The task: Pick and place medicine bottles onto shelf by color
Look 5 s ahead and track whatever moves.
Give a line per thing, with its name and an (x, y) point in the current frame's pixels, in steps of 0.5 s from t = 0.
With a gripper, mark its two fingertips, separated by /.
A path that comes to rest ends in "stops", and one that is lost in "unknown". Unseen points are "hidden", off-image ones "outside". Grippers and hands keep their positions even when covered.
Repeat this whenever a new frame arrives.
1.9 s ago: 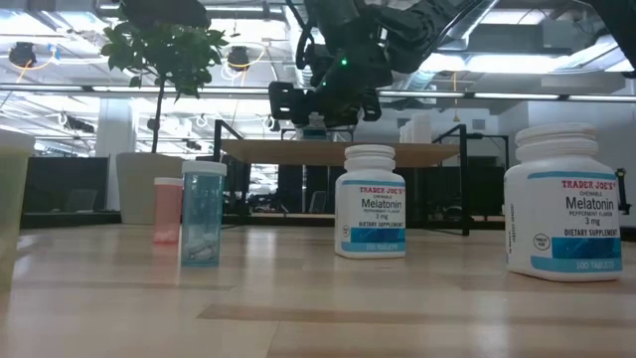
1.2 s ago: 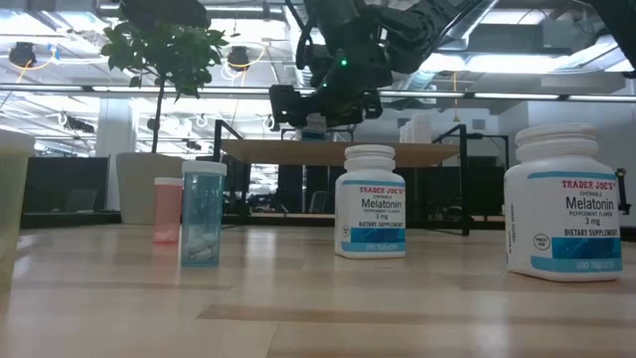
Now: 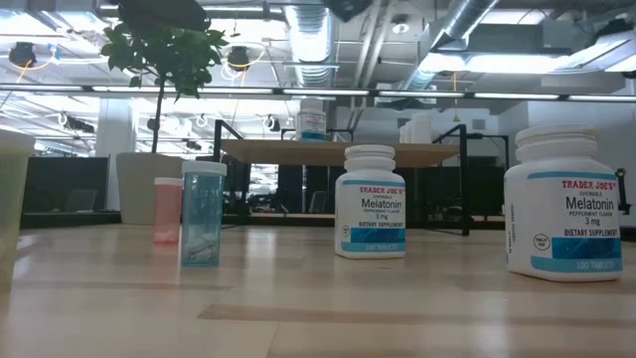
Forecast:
white melatonin bottle: (311, 120) (311, 120) (311, 120) (311, 120) (311, 120) (311, 120) (311, 120) (311, 120) (317, 121) (326, 123) (335, 125)
robot's left gripper: (205, 27)/(204, 20) (207, 28)/(208, 22) (216, 46)/(221, 42) (260, 82)/(265, 80) (265, 85)/(270, 83) (268, 102)/(274, 100) (263, 99)/(270, 98) (277, 105)/(283, 104) (310, 117)/(315, 118) (317, 128)/(321, 129) (319, 125)/(324, 124)
robot's right gripper: (359, 11)/outside (454, 11)/(457, 12) (485, 24)/(486, 24) outside outside (531, 10)/(531, 10) (523, 5)/(523, 5) stops

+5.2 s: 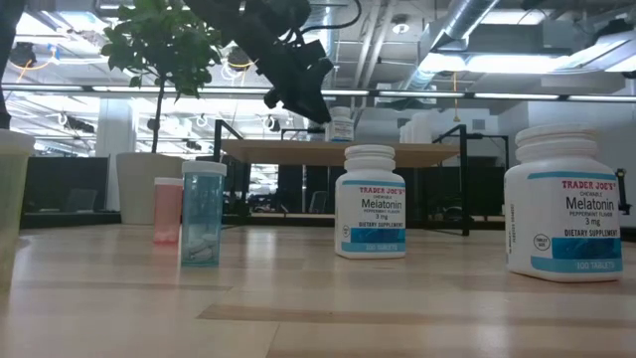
robot's left gripper: (323, 121)/(327, 121) (326, 121)/(331, 120) (328, 129)/(333, 129) (334, 129)/(338, 128) (335, 124)/(339, 124) (329, 125)/(333, 125) (308, 74)/(312, 72) (263, 34)/(266, 31) (231, 27)/(232, 23) (210, 42)/(209, 35) (220, 34)/(207, 11)
robot's right gripper: (522, 3)/(522, 3) (522, 3)/(522, 3) (522, 4)/(522, 4) (523, 4)/(523, 4) (523, 4)/(523, 4) (523, 4)/(523, 4) (528, 7)/(528, 7) outside outside/(499, 14) (583, 16)/(530, 61) outside/(565, 42)

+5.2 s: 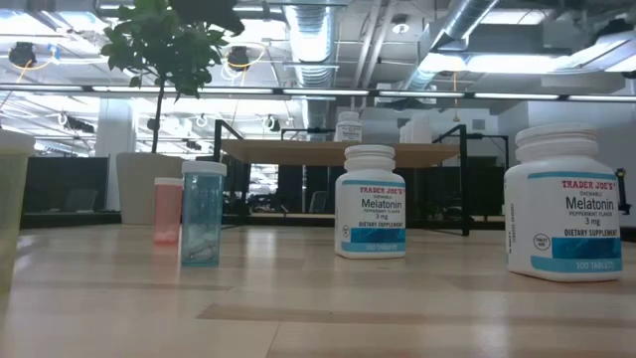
white melatonin bottle: (562, 203) (562, 203) (562, 203) (562, 203) (562, 203) (562, 203) (567, 203) (572, 204) (566, 164) (539, 63) (484, 59)
robot's left gripper: (242, 30)/(236, 6) outside outside (314, 35)/(316, 11) (316, 31)/(320, 7) (316, 31)/(319, 6) (316, 31)/(319, 7) (317, 29)/(321, 4) (319, 27)/(323, 1) (319, 27)/(324, 0) (312, 5)/outside
robot's right gripper: outside/(573, 9) outside/(543, 4) outside (586, 6)/(522, 66) (583, 97)/(524, 131) (559, 115)/(504, 138) (595, 123)/(526, 145) (605, 193)/(533, 195) (597, 202)/(529, 203) (555, 88)/(526, 106) (430, 3)/(434, 18)

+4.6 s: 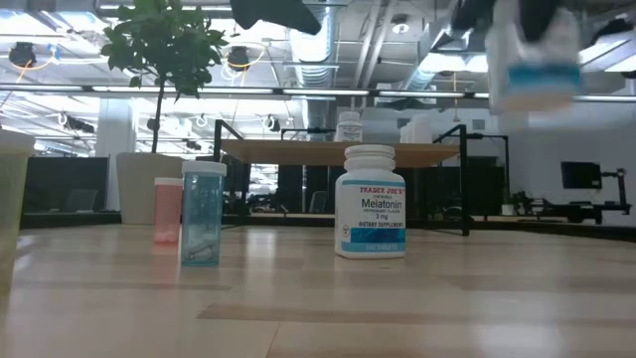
white melatonin bottle: (534, 43) (471, 63) (409, 84) (358, 104) (353, 120) stops
robot's left gripper: (317, 29)/(324, 0) (311, 7)/outside (312, 10)/outside (315, 17)/outside stops
robot's right gripper: (534, 51)/(513, 71) (408, 9)/(414, 22) (362, 64)/(366, 70) (354, 102)/(355, 106) (351, 119)/(353, 122) (360, 121)/(363, 125) (377, 74)/(385, 85) outside outside outside outside

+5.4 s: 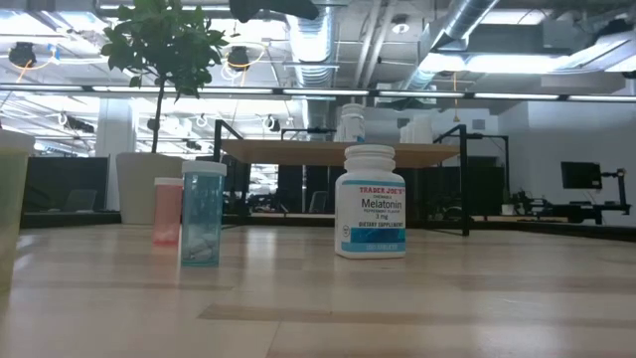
white melatonin bottle: (370, 202) (370, 202) (370, 202) (370, 202) (370, 202) (370, 202) (370, 202) (373, 167) (382, 42) (385, 86) (376, 117)
robot's left gripper: (315, 15)/outside (298, 9)/outside (269, 4)/outside (264, 10)/outside (258, 16)/outside (255, 19)/outside (256, 19)/outside (256, 19)/outside (258, 19)/outside (264, 16)/outside (271, 14)/outside
robot's right gripper: outside outside outside (392, 3)/(379, 50) (373, 112)/(357, 127) (373, 159)/(358, 162) (373, 194)/(357, 190) (376, 185)/(374, 190) (380, 19)/(385, 37) (381, 73)/(387, 81) (371, 110)/(376, 114)

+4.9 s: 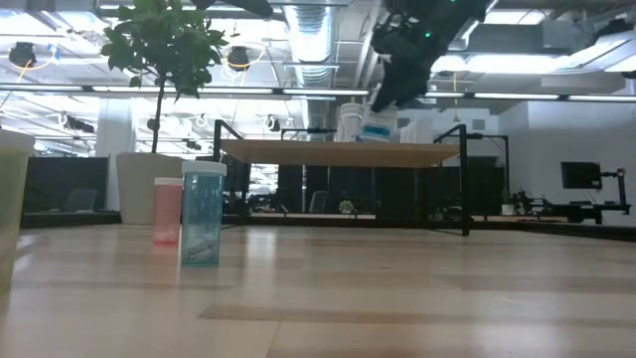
white melatonin bottle: (380, 116) (360, 118) (359, 118) (363, 118) (363, 118) (363, 118) (362, 119) (357, 120) stops
robot's left gripper: (270, 14)/outside (272, 14)/outside (271, 14)/outside (271, 14)/outside (271, 14)/outside (271, 14)/outside (271, 14)/outside (271, 15)/outside (271, 15)/outside (271, 17)/outside (273, 27)/(286, 8)
robot's right gripper: (375, 110)/(380, 114) (355, 105)/(359, 108) (347, 108)/(350, 111) (356, 100)/(361, 105) outside (394, 6)/(397, 27) (384, 92)/(387, 96) (370, 111)/(371, 112) (387, 84)/(389, 86) outside outside

